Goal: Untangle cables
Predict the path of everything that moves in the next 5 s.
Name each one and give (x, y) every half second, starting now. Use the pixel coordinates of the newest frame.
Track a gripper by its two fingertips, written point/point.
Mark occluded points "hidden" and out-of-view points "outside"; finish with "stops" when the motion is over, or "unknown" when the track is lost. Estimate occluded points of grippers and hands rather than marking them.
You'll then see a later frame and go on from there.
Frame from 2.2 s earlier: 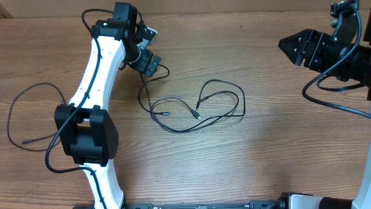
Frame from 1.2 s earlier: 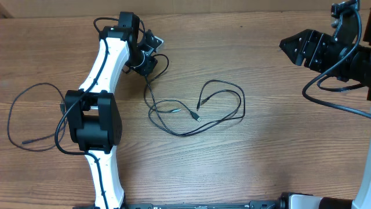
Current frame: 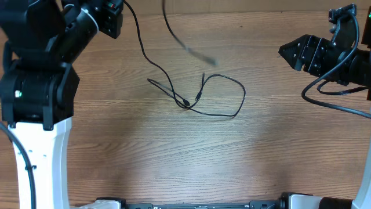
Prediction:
long black cable: (166, 51) (154, 53) (133, 52) (111, 54) (109, 58) (112, 58) (113, 58) (114, 58) (114, 58) (116, 58) (120, 57)
black USB cable: (201, 96) (195, 99) (183, 98) (160, 98) (154, 100) (154, 101) (154, 101) (154, 102) (154, 102) (154, 103) (163, 102)
robot's right gripper: (282, 53)/(302, 60) (281, 59)/(303, 65) (282, 61)/(305, 65) (279, 62)/(307, 66) (241, 85)/(266, 76) (197, 111)/(212, 90) (176, 122)/(185, 100) (166, 128)/(173, 108) (164, 125)/(170, 106) (168, 134)/(172, 116) (174, 123)/(174, 123)

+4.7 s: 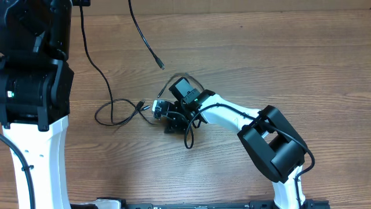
long black cable: (117, 58) (123, 57) (105, 57) (86, 57) (95, 66) (118, 80) (128, 90) (130, 94) stops
black USB cable: (154, 103) (169, 101) (219, 90) (270, 80) (289, 76) stops
robot's left gripper: outside outside outside outside (58, 7)/(58, 7) (98, 64)/(98, 64) (113, 82)/(113, 82) (88, 83)/(112, 74) (84, 59)/(109, 51) (120, 63)/(149, 62) (130, 96)/(154, 99)
robot's right gripper: (168, 129)/(169, 124) (188, 116)/(188, 116) (247, 92)/(247, 92) (284, 92)/(284, 92) (275, 92)/(275, 92) stops

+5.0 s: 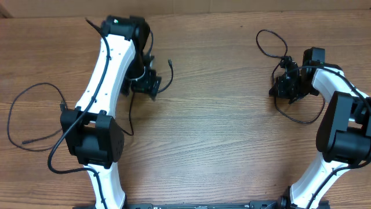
long black cable: (128, 94) (128, 94) (128, 95) (127, 93) (126, 91) (116, 89) (113, 89) (112, 89) (112, 89) (112, 89) (108, 83)
robot's left gripper: (130, 96)/(154, 99) (116, 103)/(144, 108) (111, 104)/(136, 108) (115, 83)/(134, 85) (105, 71)/(123, 71) (79, 72)/(89, 70) (82, 49)/(102, 49) (95, 74)/(122, 75) (108, 88)/(132, 87) (116, 80)/(139, 80) (106, 69)/(130, 68)

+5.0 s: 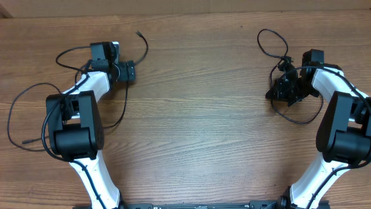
long black cable: (108, 83) (89, 73) (82, 75) stops
black USB cable: (288, 76) (287, 76) (287, 76) (286, 77) (277, 76) (251, 66) (208, 68) (166, 84) (164, 110) (170, 121) (170, 122)
robot's left gripper: (106, 69)/(130, 68) (68, 70)/(92, 61) (47, 57)/(72, 46) (62, 30)/(92, 24) (104, 49)/(133, 48) (115, 50)/(144, 50) (72, 49)/(103, 42) (62, 48)/(94, 41) (63, 48)/(95, 40) (76, 44)/(106, 39) (130, 58)/(157, 62)
robot's right gripper: (269, 97)/(272, 97) (267, 97)/(270, 97) (267, 97)/(270, 97) (266, 96)/(269, 97) (254, 98)/(254, 98) (261, 61)/(261, 61) (213, 51)/(213, 51) (162, 70)/(162, 70) (153, 79)/(166, 73) (177, 74)/(203, 65) (241, 50)/(269, 52)

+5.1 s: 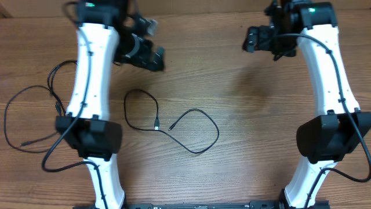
black USB cable: (170, 122) (170, 122) (170, 122) (170, 122) (169, 118) (155, 114) (139, 110) (122, 106) (119, 105) stops
robot's left gripper: (142, 65)/(168, 72) (169, 99)/(187, 114) (181, 103)/(195, 122) (183, 104)/(193, 116) (185, 109)/(185, 110) (151, 90)/(151, 90) (120, 97)/(120, 97) (106, 99)/(106, 98) (90, 92)/(109, 71) (100, 71)/(131, 64) (124, 72)/(156, 71)
robot's right gripper: (249, 48)/(277, 51) (275, 46)/(303, 51) (274, 47)/(303, 51) (276, 49)/(301, 52) (278, 49)/(299, 52) (278, 49)/(299, 52) (278, 49)/(299, 52) (277, 49)/(299, 51) (274, 49)/(301, 52) (270, 51)/(297, 55) (269, 51)/(296, 56)

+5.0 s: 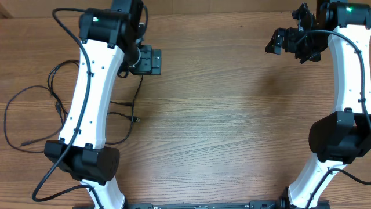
robot's left gripper: (124, 72)/(156, 71) (127, 72)/(160, 72) (127, 72)/(160, 72) (127, 72)/(159, 72) (128, 59)/(160, 59) (124, 43)/(158, 43) (120, 58)/(154, 61) (109, 92)/(140, 91) (105, 116)/(133, 112) (104, 126)/(131, 120) (107, 123)/(137, 122)

